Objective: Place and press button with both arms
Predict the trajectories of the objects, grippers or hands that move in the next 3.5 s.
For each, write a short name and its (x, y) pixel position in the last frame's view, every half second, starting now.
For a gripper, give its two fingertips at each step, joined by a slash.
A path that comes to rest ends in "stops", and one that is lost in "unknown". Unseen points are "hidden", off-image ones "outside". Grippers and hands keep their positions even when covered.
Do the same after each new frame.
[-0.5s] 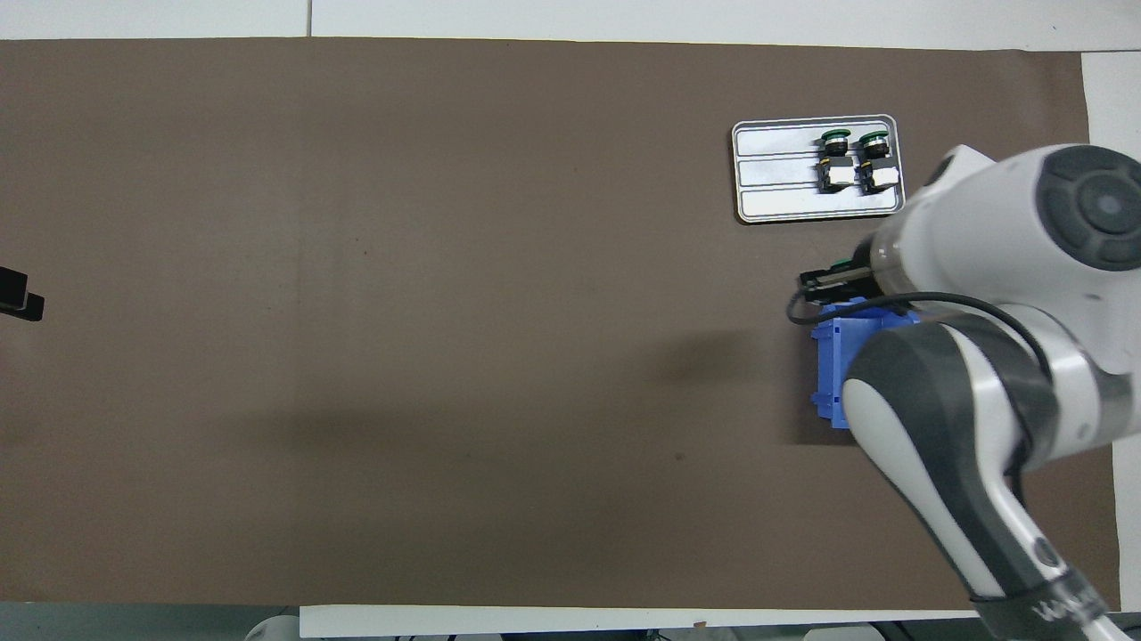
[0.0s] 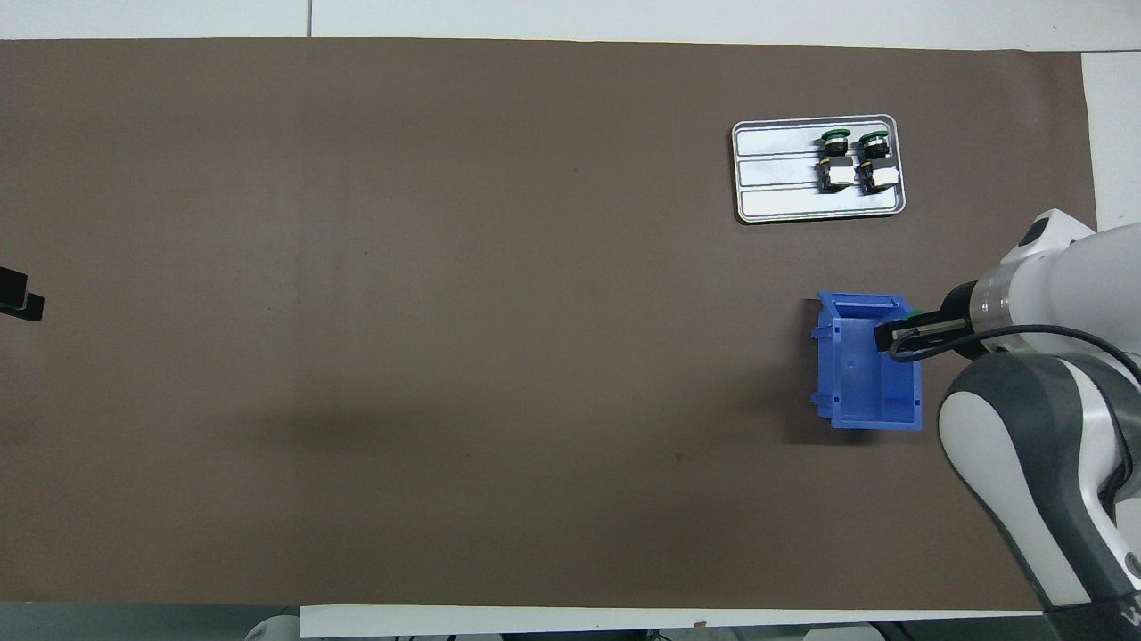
green push button: (911, 328) (896, 336) (881, 345) stops
robot's left gripper: (27, 309)/outside (27, 308)/outside (27, 302)/outside (19, 303)/outside (13, 304)/outside (44, 303)/outside stops
robot's right gripper: (912, 333)/(884, 337) (894, 337)/(868, 341) (876, 344)/(853, 348) (873, 348)/(847, 353) (880, 345)/(844, 352) (944, 310)/(879, 322) (1096, 281)/(1004, 292) (1116, 238)/(1019, 250)

